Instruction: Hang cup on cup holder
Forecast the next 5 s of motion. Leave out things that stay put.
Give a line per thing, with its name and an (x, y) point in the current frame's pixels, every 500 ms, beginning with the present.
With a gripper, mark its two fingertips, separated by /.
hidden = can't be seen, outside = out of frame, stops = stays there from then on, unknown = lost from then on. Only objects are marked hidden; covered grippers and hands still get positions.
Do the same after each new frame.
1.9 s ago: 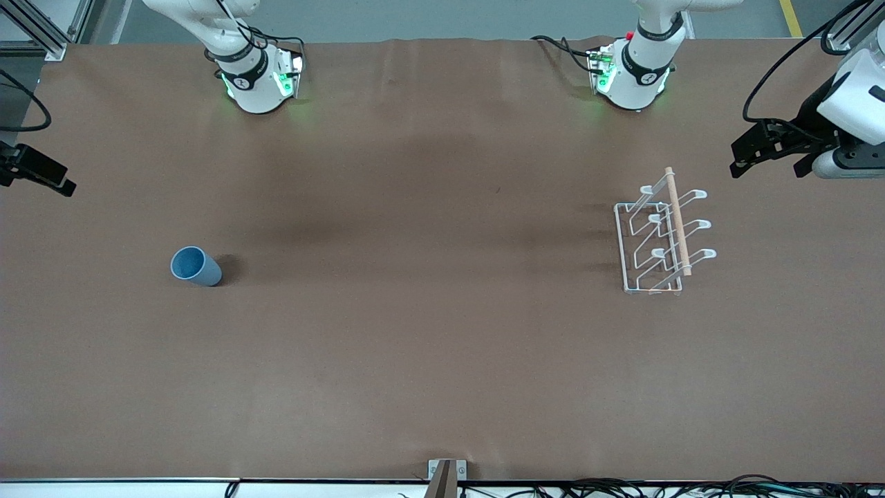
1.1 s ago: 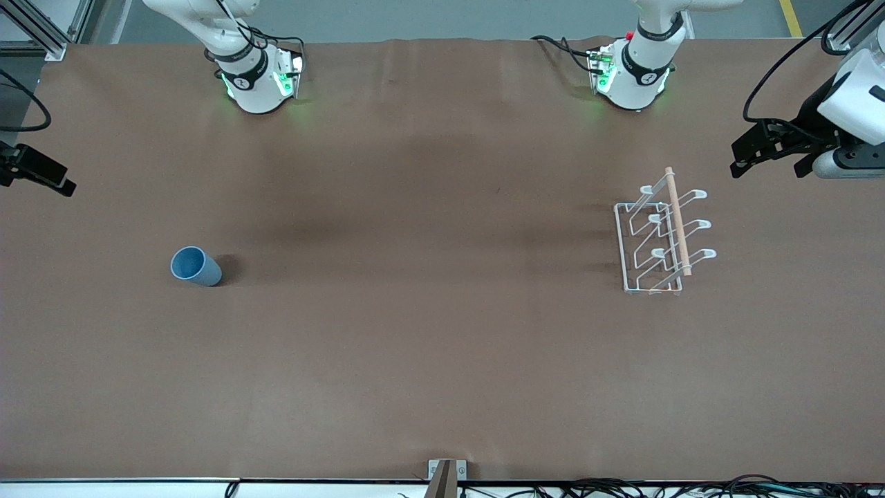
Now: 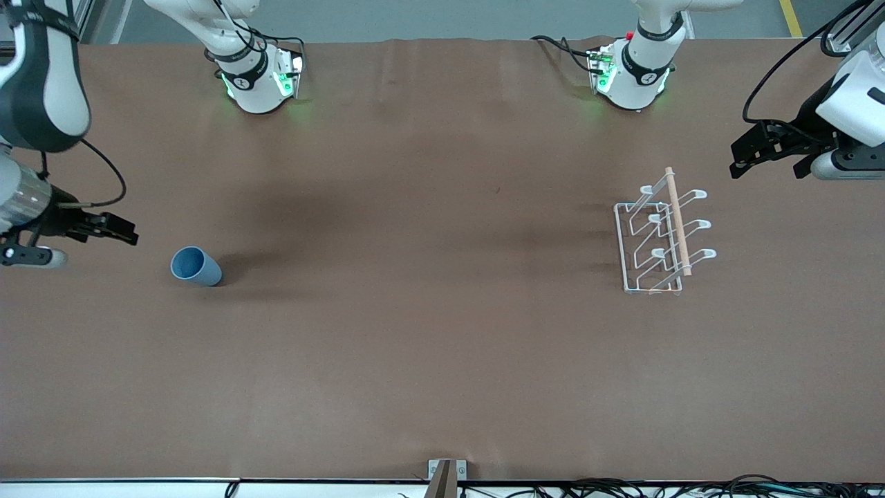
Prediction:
blue cup: (196, 267) (196, 267) (197, 267) (197, 269) (185, 274) (178, 271) (257, 232) (322, 203) (386, 174) (431, 153) (442, 148)
robot's left gripper: (735, 174)/(793, 174) (734, 175)/(792, 175) (733, 176)/(791, 176) (733, 176)/(791, 176) (733, 176)/(791, 176) (732, 177)/(790, 177) (730, 179)/(788, 179) (730, 168)/(789, 189) (665, 140)/(706, 184) (538, 102)/(557, 153) (485, 102)/(497, 152)
robot's right gripper: (88, 238)/(133, 241) (140, 259)/(178, 260) (152, 270)/(189, 271) (165, 276)/(185, 276) (167, 274)/(169, 274) (158, 272)/(160, 272) (241, 236)/(243, 236) (325, 203)/(326, 203) (387, 171)/(388, 170) (422, 157)/(423, 156) (432, 151)/(433, 151)

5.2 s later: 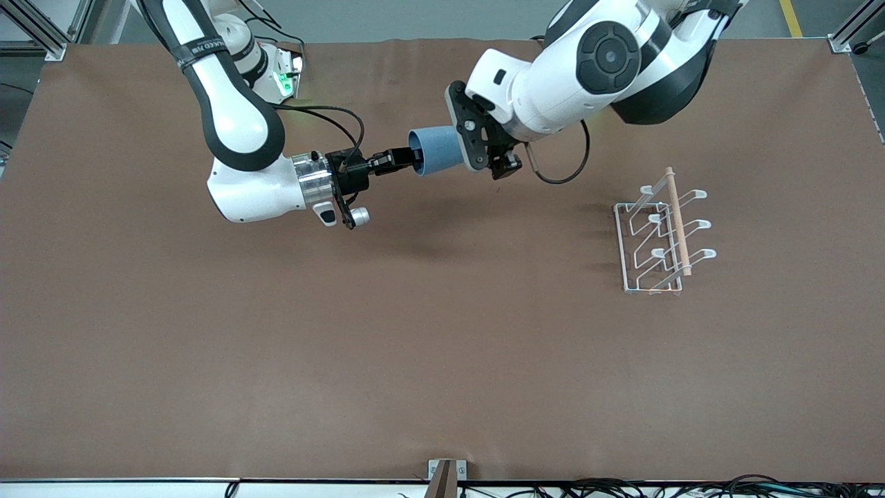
blue cup: (442, 148) (444, 151) (452, 158) (471, 170) (496, 182) (563, 201) (610, 221) (659, 241) (665, 250) (659, 253) (654, 256)
robot's left gripper: (470, 115)/(484, 163) (443, 124)/(457, 171) (441, 135)/(452, 170) (445, 140)/(456, 174) (503, 171)/(515, 203) (572, 191)/(578, 220) (627, 210)/(629, 240) (682, 228)/(683, 260) (690, 235)/(690, 267) (689, 237)/(688, 268) (679, 228)/(681, 267)
robot's right gripper: (432, 151)/(433, 151) (432, 153)/(433, 153) (434, 155)/(435, 155) (431, 156)/(436, 153) (399, 180)/(409, 175) (298, 225)/(315, 222) (159, 255)/(196, 252) (66, 254)/(116, 253) outside/(54, 199) (4, 172)/(59, 182) outside/(50, 187)

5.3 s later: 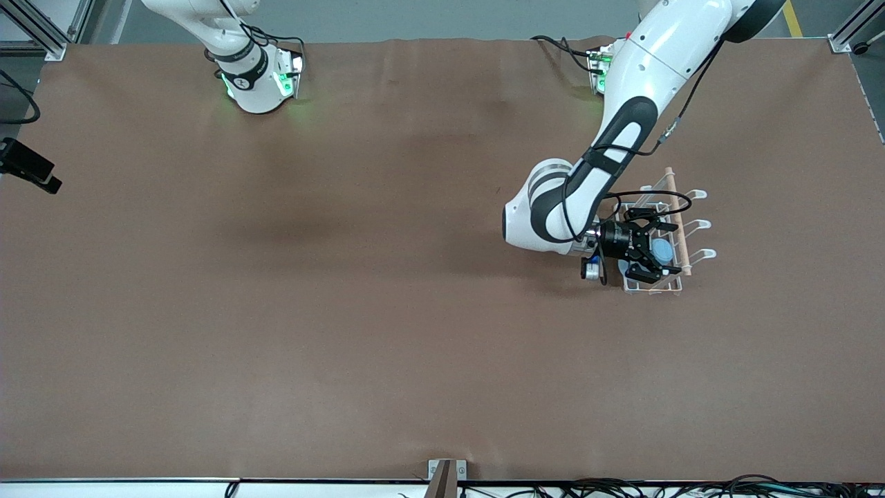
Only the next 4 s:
robot's left gripper: (678, 229)/(681, 269) (672, 225)/(702, 254) (656, 224)/(709, 237) (712, 222)/(776, 225) (737, 174)/(800, 177) (747, 156)/(811, 157) (755, 165)/(812, 161) stops

